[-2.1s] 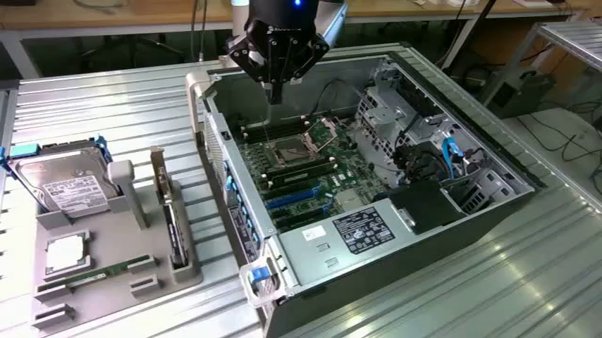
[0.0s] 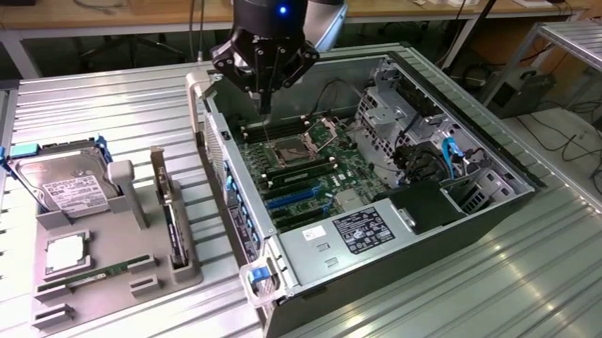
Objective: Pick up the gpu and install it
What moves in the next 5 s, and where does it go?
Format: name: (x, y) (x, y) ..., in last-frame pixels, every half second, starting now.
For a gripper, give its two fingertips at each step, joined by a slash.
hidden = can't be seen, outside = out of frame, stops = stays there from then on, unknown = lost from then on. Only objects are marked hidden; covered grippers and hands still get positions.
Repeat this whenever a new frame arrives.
gripper: (264, 111)/(263, 111) (251, 118)/(251, 118) (234, 126)/(234, 126) (217, 134)/(217, 134) (191, 146)/(190, 147) (163, 159)/(163, 159) (159, 163)/(159, 163) (159, 163)/(159, 163) (159, 163)/(159, 163) (166, 162)/(152, 164) (173, 162)/(145, 167)

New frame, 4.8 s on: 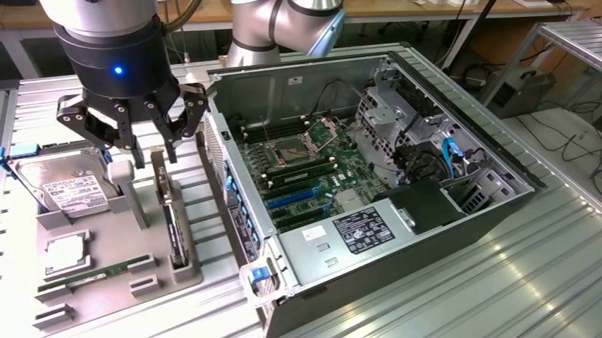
gripper: (170, 161)/(147, 165) (174, 165)/(146, 171) (176, 174)/(149, 179) (177, 182)/(150, 187) (178, 188)/(151, 194) (178, 195)/(152, 201) (179, 205)/(154, 210) (181, 209)/(156, 214) (182, 212)/(157, 218) (183, 216)/(159, 222) (183, 219)/(160, 225)

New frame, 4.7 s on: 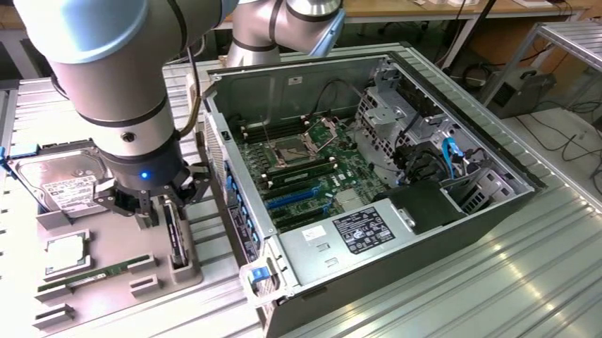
graphics card with black fan: (172, 216) (172, 216) (172, 215) (171, 213) (170, 210) (170, 208) (167, 200) (166, 190) (169, 178) (174, 163) (190, 145)
gripper: (183, 218)/(159, 223) (183, 220)/(160, 225) (183, 220)/(160, 225) (181, 220)/(163, 224) (176, 218)/(165, 222) (175, 213)/(163, 217) (173, 204)/(161, 208) (172, 193)/(159, 197) (173, 180)/(160, 184) (179, 166)/(165, 170) (189, 148)/(174, 152)

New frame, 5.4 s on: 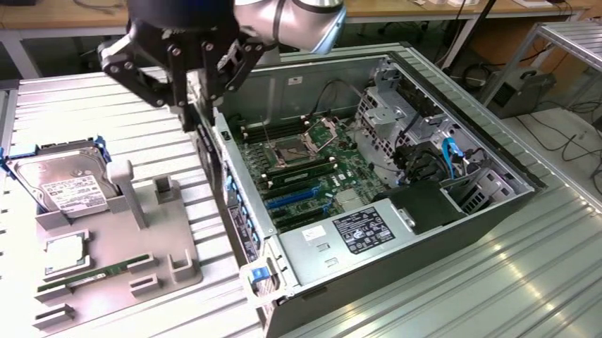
graphics card with black fan: (204, 130) (226, 123) (247, 117) (268, 111) (290, 104) (302, 106) (314, 108) (326, 109) (339, 111) stops
gripper: (203, 129)/(188, 132) (226, 105)/(211, 108) (247, 97)/(232, 100) (270, 93)/(256, 96) (298, 89)/(285, 92) (323, 92)/(311, 94) (339, 95)/(328, 97) (349, 100)/(339, 102) (349, 105)/(339, 107) stops

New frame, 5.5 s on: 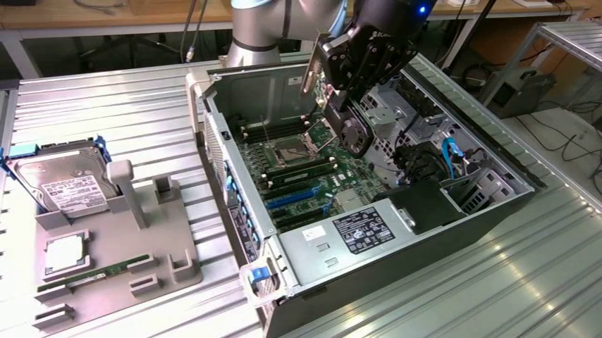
graphics card with black fan: (339, 112) (338, 111) (337, 111) (336, 111) (334, 111) (333, 112) (331, 113) (329, 115) (327, 118) (326, 122) (325, 125)
gripper: (350, 106)/(340, 107) (349, 106)/(340, 108) (348, 106)/(339, 109) (348, 107)/(339, 110) (347, 108)/(339, 112) (346, 110)/(339, 115) (345, 112)/(340, 117) (344, 114)/(340, 120) (343, 117)/(340, 123) (342, 120)/(340, 127) (340, 123)/(340, 131)

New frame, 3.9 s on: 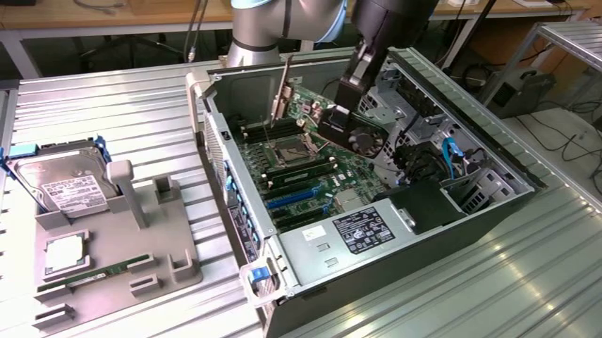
graphics card with black fan: (327, 117) (326, 121) (325, 124) (324, 126) (324, 127) (323, 130) (321, 134) (320, 138) (319, 142) (318, 146) (310, 148)
gripper: (343, 116)/(340, 122) (342, 119)/(340, 126) (341, 123)/(340, 130) (340, 124)/(340, 131) (341, 122)/(342, 130) (339, 122)/(342, 131) (338, 126)/(342, 134) (337, 128)/(342, 137) (336, 133)/(342, 141) (334, 133)/(340, 141) (326, 136)/(332, 143)

